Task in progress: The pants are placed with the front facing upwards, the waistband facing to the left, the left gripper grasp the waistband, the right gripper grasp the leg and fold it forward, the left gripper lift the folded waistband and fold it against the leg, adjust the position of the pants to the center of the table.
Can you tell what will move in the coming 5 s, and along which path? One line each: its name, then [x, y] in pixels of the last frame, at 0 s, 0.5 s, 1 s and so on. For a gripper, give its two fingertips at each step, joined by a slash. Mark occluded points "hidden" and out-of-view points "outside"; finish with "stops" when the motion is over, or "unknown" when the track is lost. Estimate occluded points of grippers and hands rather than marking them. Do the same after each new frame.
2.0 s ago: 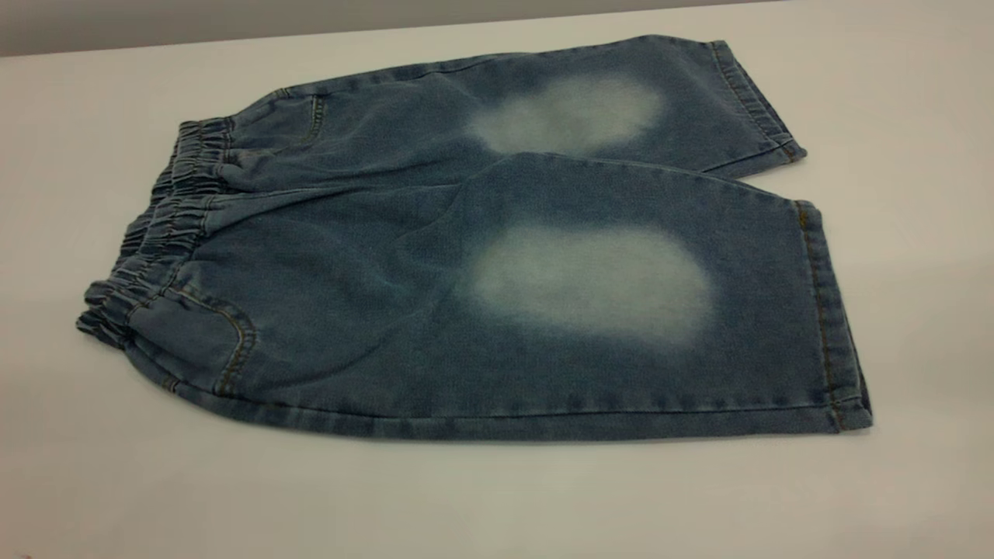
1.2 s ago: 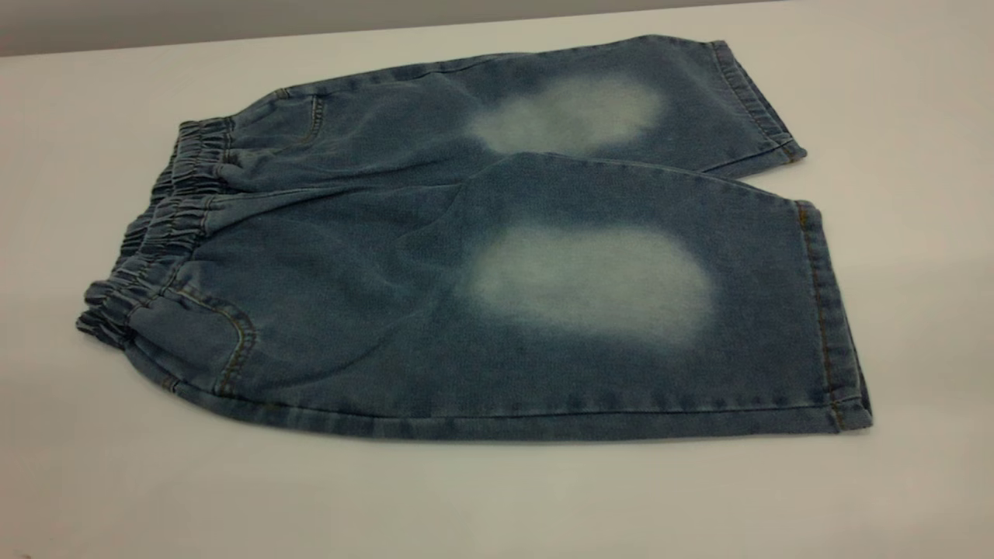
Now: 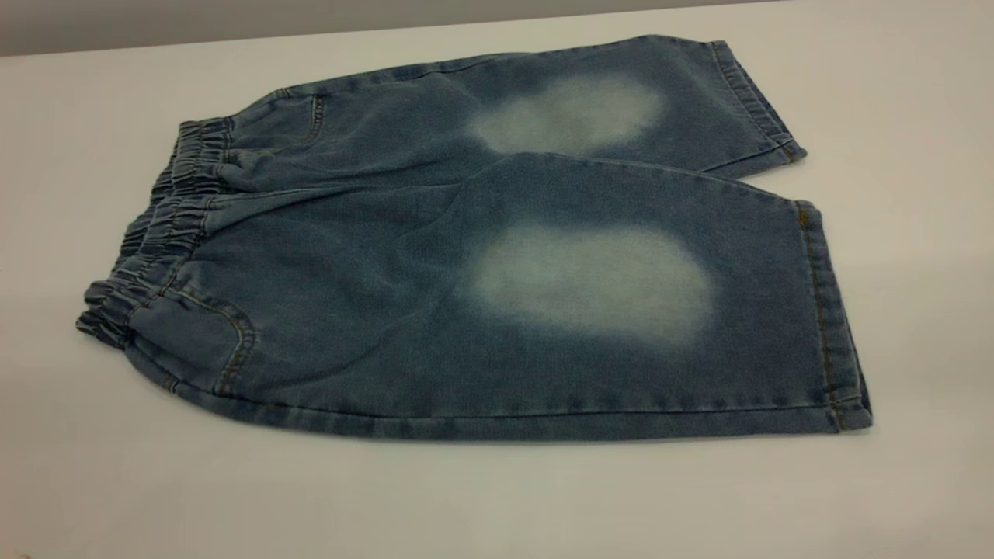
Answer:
robot's left gripper: outside outside outside outside outside [5, 338]/[52, 297] [58, 357]/[108, 298] [99, 352]/[139, 292] [107, 356]/[135, 315] [107, 335]/[117, 322] [144, 289]/[152, 276]
robot's right gripper: outside outside outside outside [973, 71]/outside [974, 66]/outside [974, 63]/outside [974, 63]/outside [968, 79]/outside [949, 120]/outside [899, 322]/[976, 352]

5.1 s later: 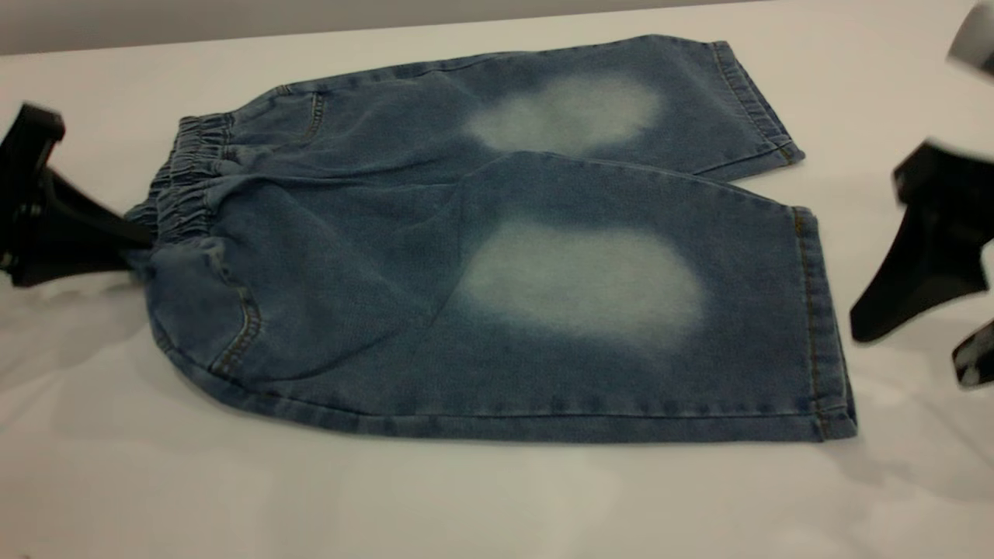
blue denim pants: [497, 248] [502, 245] [502, 245] [501, 245] [500, 244] [498, 243] [491, 231] [479, 214] [462, 191] [445, 169] [428, 160]
robot's left gripper: [154, 270]/[162, 256] [151, 206]/[158, 192] [152, 203]/[158, 189] [152, 202]/[159, 188] [155, 200]/[161, 186] [157, 199]/[163, 185] [138, 205]/[146, 191] [48, 164]/[59, 150] [11, 169]/[26, 154] outside/[15, 82] [35, 116]/[49, 99]
robot's right gripper: [889, 344]/[965, 373] [811, 424]/[876, 456] [833, 432]/[892, 465] [816, 448]/[873, 482] [793, 410]/[841, 439] [817, 413]/[833, 421] [806, 352]/[808, 354] [919, 282]/[922, 284] outside outside outside

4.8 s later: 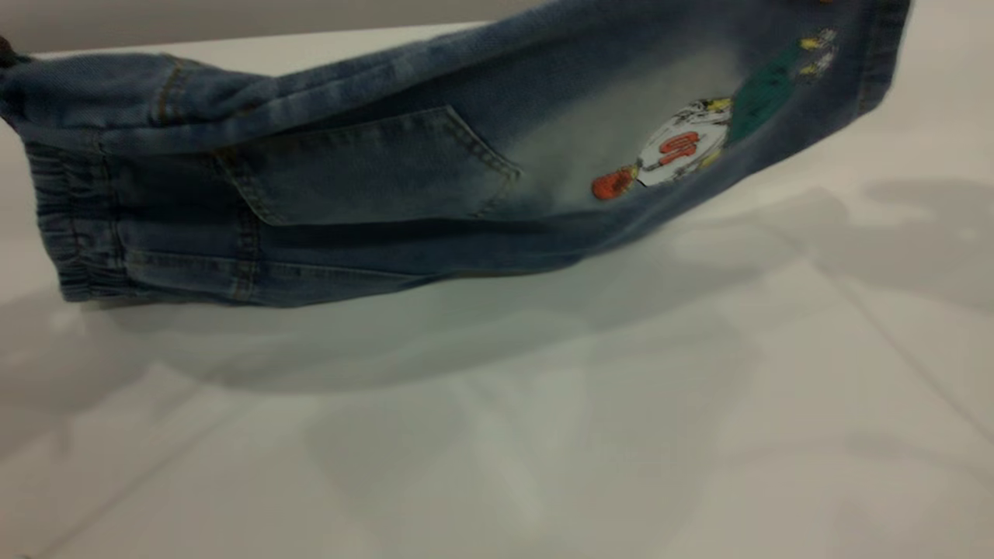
blue denim pants: [435, 155] [417, 167] [396, 175] [388, 176] [399, 178] [409, 179] [398, 193] stops
robot's left gripper: outside/[13, 68] [61, 121]/[72, 104] [45, 117]/[55, 99] [20, 104]/[30, 86] [25, 149]/[46, 120] [4, 169]/[51, 113] outside outside [2, 350]/[45, 295] [39, 329]/[72, 275] [65, 331]/[89, 283]
robot's right gripper: outside outside outside [655, 3]/[657, 4] [656, 5]/[657, 6] [657, 8]/[659, 9] [647, 6]/[669, 17] outside/[636, 3] stops

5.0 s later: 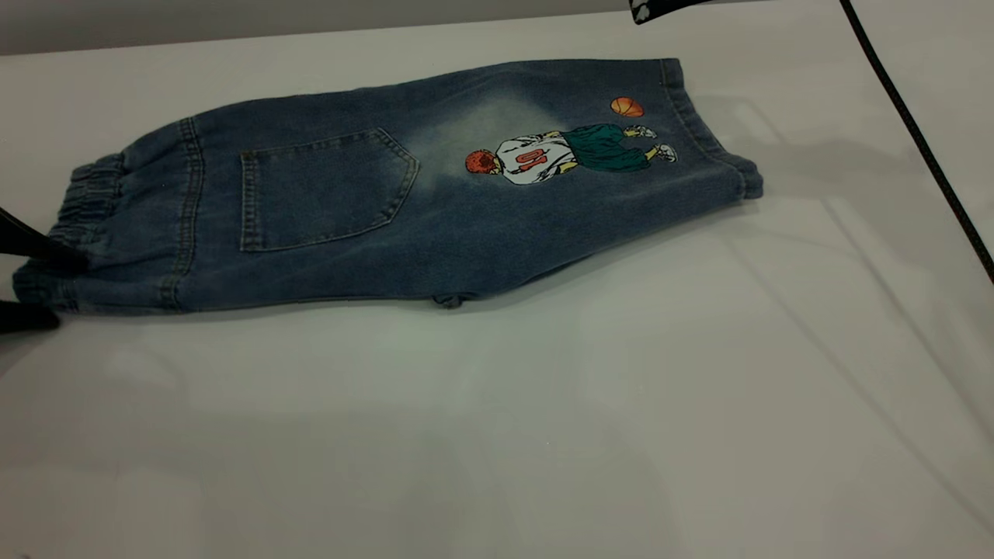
blue denim pants: [398, 191] [392, 190] [381, 196] [366, 198] [363, 199] [365, 201] [366, 200] [380, 201] [396, 209] [402, 212] [415, 220]
robot's left gripper: [65, 331]/[89, 283] [58, 293]/[65, 281] outside outside [50, 25]/[58, 11] [61, 34]/[71, 21] [85, 23]/[93, 8] outside outside outside [354, 19]/[366, 10]
robot's right gripper: outside/[631, 6] [453, 82]/[506, 109] [343, 140]/[402, 157] [250, 243]/[315, 251] [184, 266]/[253, 274] [223, 275]/[287, 282] [342, 216]/[398, 215] [295, 268]/[355, 257] [311, 246]/[369, 238] [423, 85]/[475, 88] outside

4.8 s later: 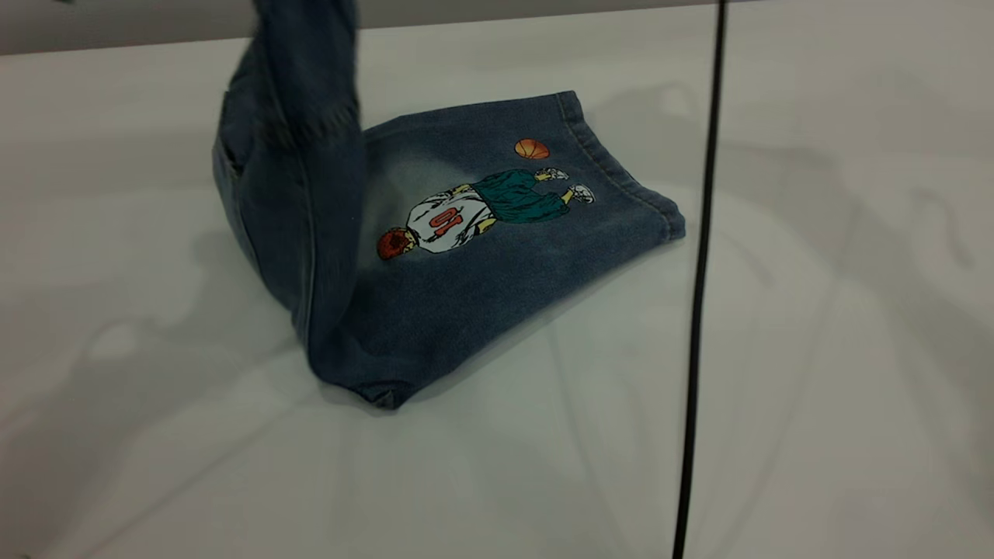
blue denim pants: [412, 219] [422, 222] [432, 225] [440, 227] [440, 227] [440, 227] [440, 227] [444, 230] [479, 240] [479, 242] [507, 234]
robot's left gripper: outside [418, 48]/[429, 39] [486, 91]/[514, 70] outside outside outside outside outside outside outside outside
robot's right gripper: outside outside outside outside outside [354, 184]/[409, 157] [406, 215]/[452, 179] [428, 262]/[473, 229] [464, 267]/[515, 247] [443, 247]/[498, 250] [490, 208]/[544, 216]

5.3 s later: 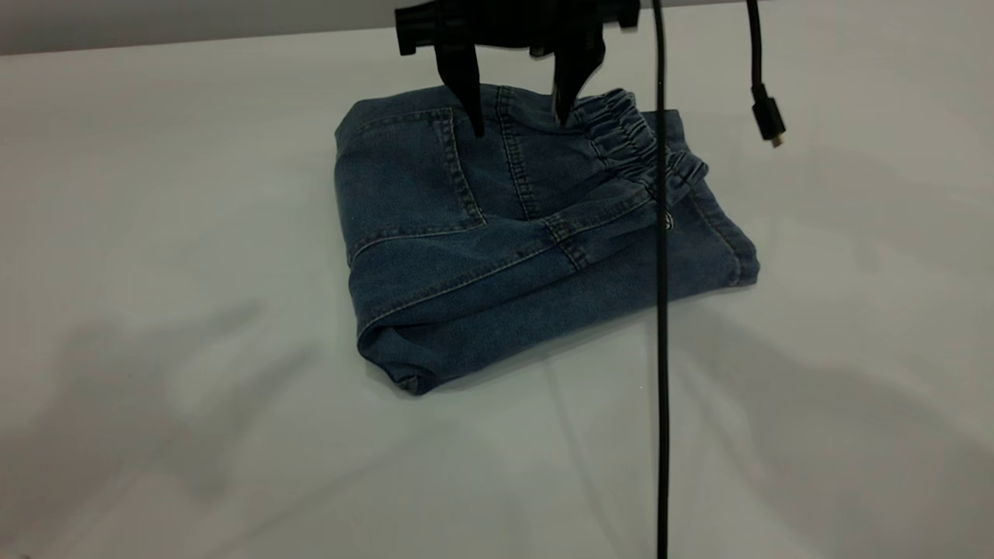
robot's right gripper: [496, 122]/[552, 114] [439, 190]/[476, 155] [478, 243]/[509, 206] [456, 255]/[502, 230] [445, 253]/[497, 237] [448, 255]/[501, 249] [446, 244]/[498, 249] [462, 117]/[514, 113] outside outside outside

